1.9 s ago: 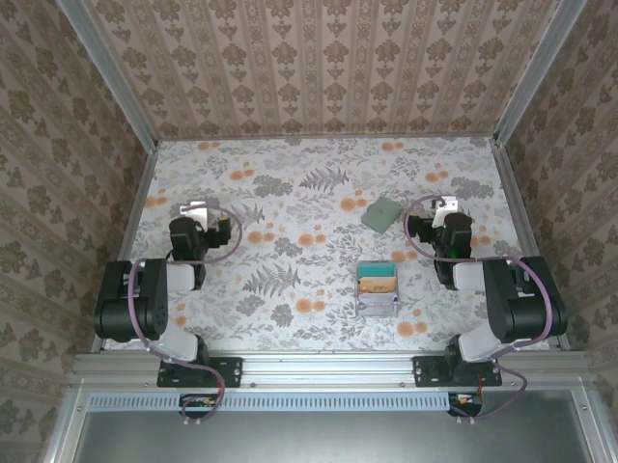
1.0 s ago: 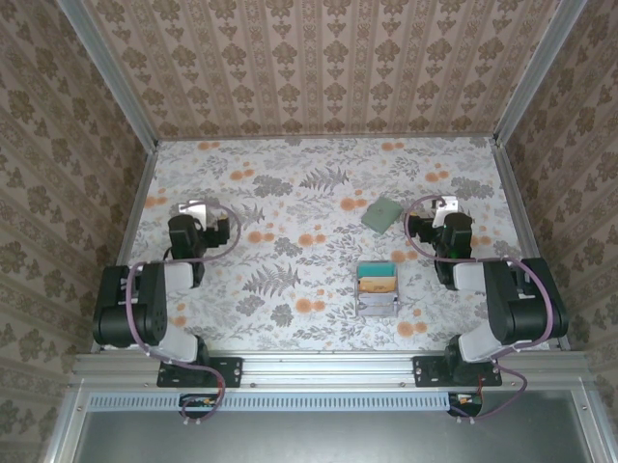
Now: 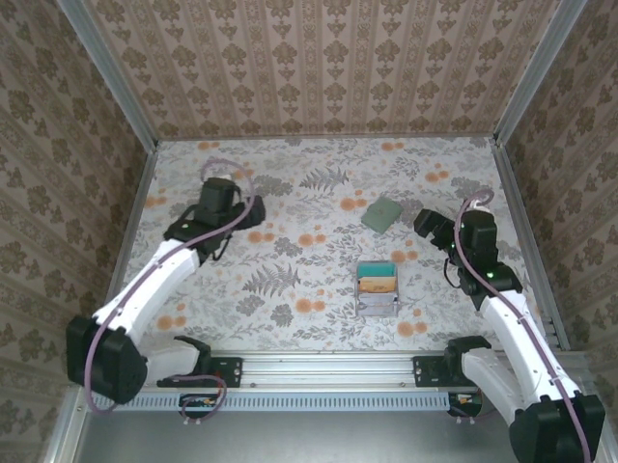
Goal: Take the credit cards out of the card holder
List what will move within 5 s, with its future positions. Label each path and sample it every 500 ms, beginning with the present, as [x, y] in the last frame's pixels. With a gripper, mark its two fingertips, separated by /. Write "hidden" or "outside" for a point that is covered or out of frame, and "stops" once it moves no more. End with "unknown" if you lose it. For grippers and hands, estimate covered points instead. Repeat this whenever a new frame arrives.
green card holder: [381, 215] [381, 215] [381, 215] [366, 218] [342, 222] [317, 227] [295, 253] stops
robot's left gripper: [223, 212]/[255, 205] [326, 205]/[345, 209] [371, 205]/[385, 213] [370, 207]/[379, 213] [360, 210]/[360, 210] [313, 221]/[313, 221] [289, 247]/[289, 247] [290, 247]/[290, 247] [292, 248]/[292, 248] [275, 243]/[277, 243] [284, 249]/[299, 248]
robot's right gripper: [423, 215]/[453, 230] [416, 223]/[448, 237] [420, 226]/[452, 241] [422, 225]/[454, 240] [422, 224]/[455, 238] [407, 223]/[439, 235] [347, 225]/[377, 228] [313, 243]/[314, 244] [301, 249]/[302, 250] [305, 250]/[305, 250] [325, 228]/[327, 229]

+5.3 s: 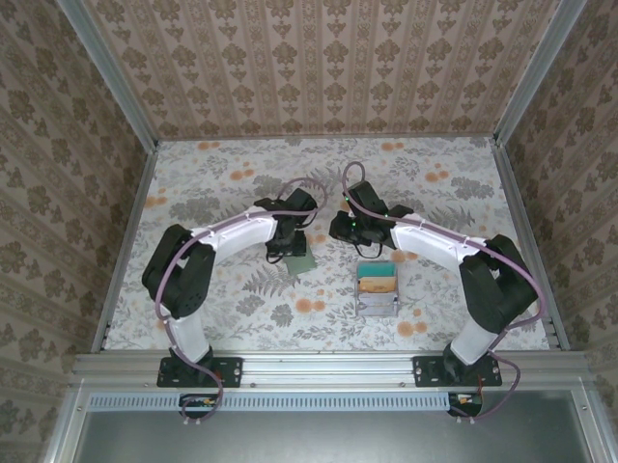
robot's left gripper: [282, 252]/[296, 252] [282, 254]/[299, 254] [284, 255]/[301, 255] [288, 255]/[294, 255] [290, 254]/[291, 254] [287, 254]/[287, 254] [288, 255]/[288, 255] [280, 254]/[280, 254] [278, 257]/[285, 256] [290, 256]/[301, 255] [286, 258]/[298, 258]
robot's right gripper: [333, 231]/[339, 233] [334, 231]/[340, 233] [335, 233]/[341, 235] [335, 233]/[341, 235] [335, 233]/[341, 235] [332, 234]/[338, 236] [292, 247]/[293, 247] [298, 254]/[298, 254] [301, 252]/[301, 252] [304, 243]/[305, 243] [303, 244]/[303, 245]

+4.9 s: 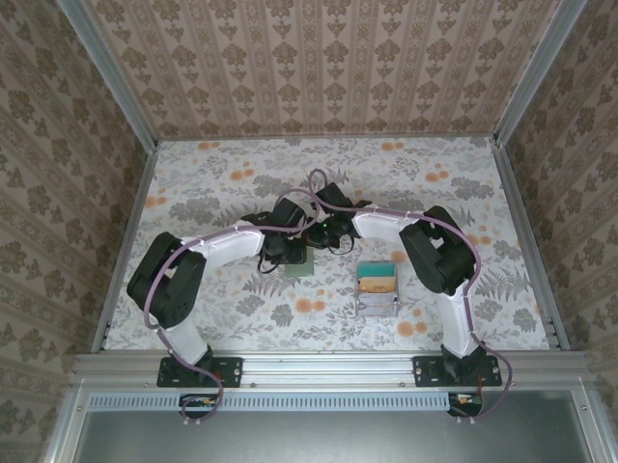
robot's left gripper: [287, 258]/[299, 258] [289, 256]/[291, 256] [282, 252]/[282, 252] [268, 250]/[268, 250] [276, 241]/[276, 241] [279, 239]/[279, 239] [262, 252]/[262, 252] [252, 262]/[262, 258] [242, 241]/[263, 233] [269, 262]/[281, 257] [272, 267]/[283, 263]
robot's right gripper: [303, 244]/[304, 244] [303, 244]/[303, 244] [303, 245]/[304, 245] [302, 244]/[304, 245] [292, 237]/[310, 241] [297, 248]/[311, 253] [303, 254]/[308, 256] [310, 258]/[311, 258] [309, 258]/[318, 260] [318, 259]/[319, 259] [320, 265]/[321, 266]

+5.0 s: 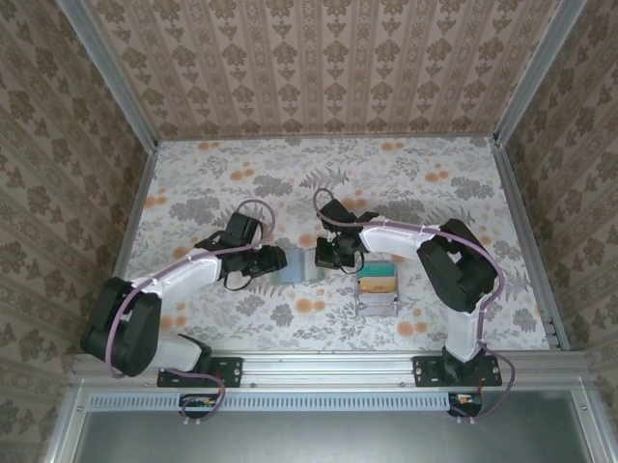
robot's left gripper: [272, 267]/[283, 263] [273, 268]/[284, 264] [277, 269]/[288, 265] [281, 268]/[296, 263] [287, 269]/[304, 264] [283, 270]/[302, 265] [273, 266]/[288, 262] [275, 271]/[279, 269] [275, 275]/[277, 274] stops
robot's right gripper: [320, 265]/[321, 265] [318, 265]/[319, 265] [317, 264]/[317, 265] [316, 265]/[317, 265] [314, 266]/[315, 266] [313, 265]/[322, 267] [312, 254]/[321, 255] [295, 263]/[301, 264] [296, 267]/[300, 268] [297, 269]/[298, 269] [306, 268]/[307, 268]

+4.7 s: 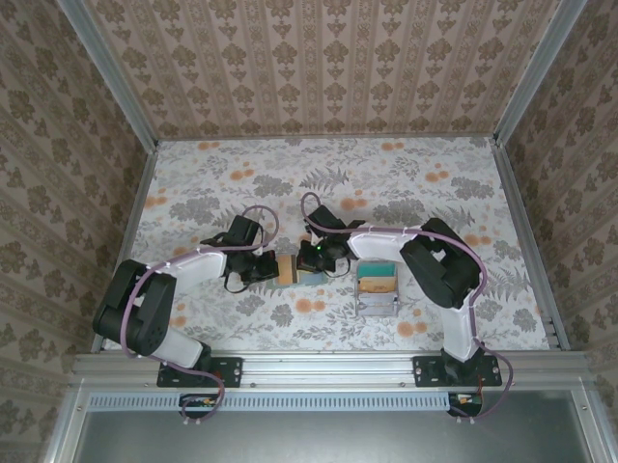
orange credit card with black stripe: [288, 269] [296, 268] [299, 267] [302, 265] [317, 260] [341, 252] [363, 258] [376, 278] [377, 282] stops
robot's left gripper: [275, 274]/[275, 274] [275, 274]/[275, 274] [276, 274]/[276, 274] [276, 274]/[276, 274] [275, 274]/[275, 274] [271, 255]/[275, 254] [250, 233]/[278, 226] [231, 232]/[262, 226] [224, 235]/[255, 228] [223, 236]/[255, 229] [229, 241]/[260, 235]
robot's right gripper: [299, 269]/[300, 269] [307, 268]/[310, 269] [300, 265]/[308, 267] [303, 263]/[304, 263] [320, 258]/[321, 258] [334, 238]/[334, 238] [366, 258]/[366, 257] [374, 272]/[375, 271] [380, 285]/[380, 284] [374, 285]/[375, 282] [369, 263]/[372, 256]

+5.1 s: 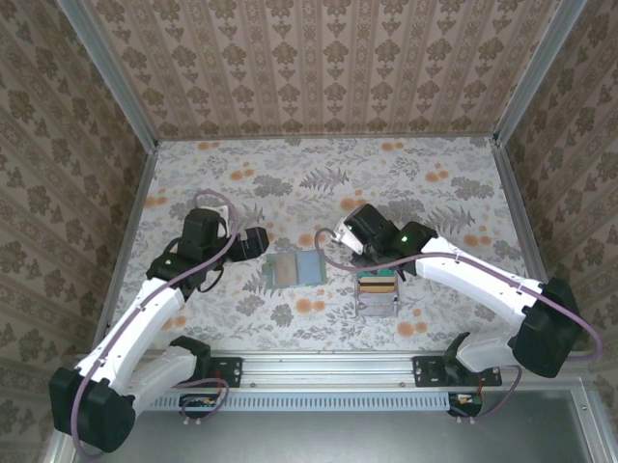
robot's left gripper: [231, 242]/[262, 236] [242, 251]/[271, 243] [247, 264]/[274, 254] [260, 269]/[279, 260] [270, 272]/[282, 267] [275, 274]/[287, 270] [274, 275]/[286, 271] [277, 274]/[294, 269] [277, 271]/[299, 265] stops
robot's right gripper: [362, 252]/[365, 247] [332, 233]/[333, 233] [319, 251]/[320, 251] [322, 265]/[323, 265] [323, 269]/[326, 269] stops

